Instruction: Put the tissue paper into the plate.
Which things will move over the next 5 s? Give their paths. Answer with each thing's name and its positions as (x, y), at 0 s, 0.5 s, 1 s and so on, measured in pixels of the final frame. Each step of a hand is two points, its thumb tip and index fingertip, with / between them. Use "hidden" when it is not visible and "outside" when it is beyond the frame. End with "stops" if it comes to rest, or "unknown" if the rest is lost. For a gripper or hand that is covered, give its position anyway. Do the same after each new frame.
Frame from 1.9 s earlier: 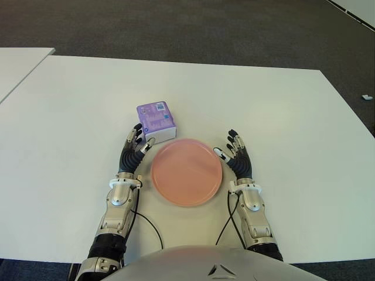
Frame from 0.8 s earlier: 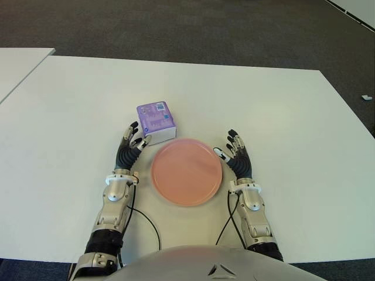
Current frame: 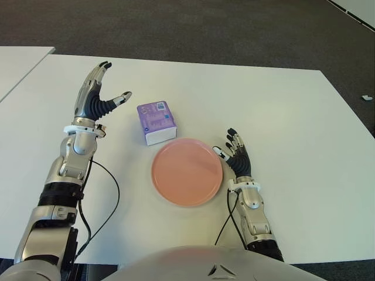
left robot hand: (130, 93)/(110, 64) (152, 104)/(138, 68) (160, 124)/(156, 89) (168, 144)/(174, 111) (170, 153)/(181, 121) (168, 145)/(178, 113) (164, 132)/(172, 99) (161, 123)/(166, 87) (161, 125)/(166, 91) (162, 131)/(168, 98) (164, 139)/(172, 107)

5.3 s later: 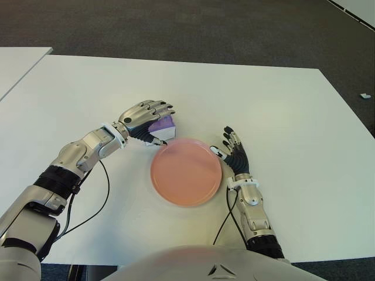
left robot hand: (166, 143)/(174, 112) (165, 143)/(172, 111) (164, 140)/(170, 108) (161, 130)/(165, 97) (158, 125)/(161, 90) (158, 127)/(161, 92) (162, 137)/(168, 104) (164, 144)/(171, 113) (163, 146)/(169, 117) (162, 142)/(167, 112) (161, 136)/(165, 104)

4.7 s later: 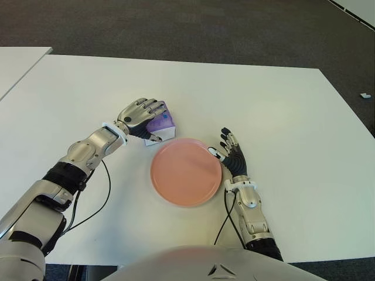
purple tissue pack: (156, 123) (156, 122) (155, 122) (155, 122) (155, 122) (154, 121) (152, 117) (149, 113) stops
left robot hand: (161, 140)/(166, 110) (161, 133)/(165, 101) (159, 128)/(163, 95) (159, 129)/(164, 95) (159, 136)/(165, 104) (159, 140)/(165, 110) (157, 135)/(162, 107) (155, 131)/(158, 104) (154, 129)/(155, 103) stops

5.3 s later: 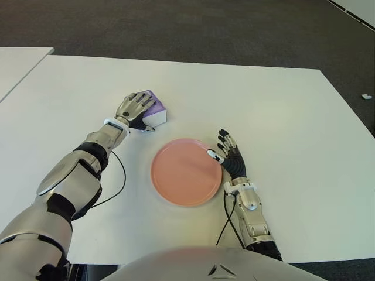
purple tissue pack: (146, 112) (147, 112) (147, 112) (148, 113) (147, 114) (146, 115) (146, 116) (145, 116) (144, 116) (139, 114) (132, 100)
left robot hand: (154, 130)/(155, 103) (155, 130)/(156, 104) (154, 128)/(156, 103) (154, 129)/(157, 104) (155, 130)/(158, 106) (156, 131)/(158, 107) (157, 131)/(159, 109) (158, 130)/(157, 108) (158, 130)/(156, 107) (155, 126)/(150, 103) (149, 109)/(140, 85)

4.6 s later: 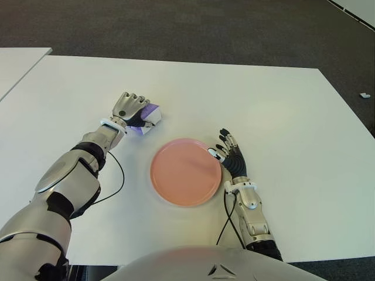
purple tissue pack: (138, 114) (131, 96) (146, 104) (161, 111) (174, 125) (175, 143) (175, 152) (178, 156) (184, 158) (188, 160) (190, 161)
left robot hand: (154, 125)/(149, 102) (148, 105)/(138, 80) (162, 114)/(156, 87) (177, 124)/(173, 94) (186, 140)/(188, 111) (184, 159)/(192, 131) (183, 170)/(193, 142) (186, 175)/(196, 148) (191, 177)/(201, 151) (190, 181)/(208, 151) (188, 181)/(210, 146)

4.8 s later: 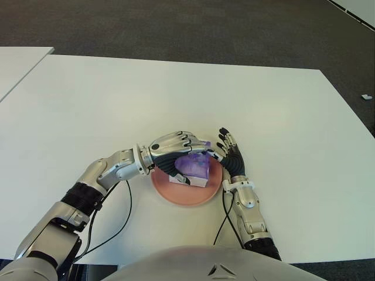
left robot hand: (189, 183)/(212, 150) (186, 178)/(207, 139) (183, 172)/(203, 129) (174, 149)/(186, 102) (149, 110)/(154, 63) (125, 93)/(128, 63) (154, 125)/(143, 101) (158, 137)/(144, 117) stops

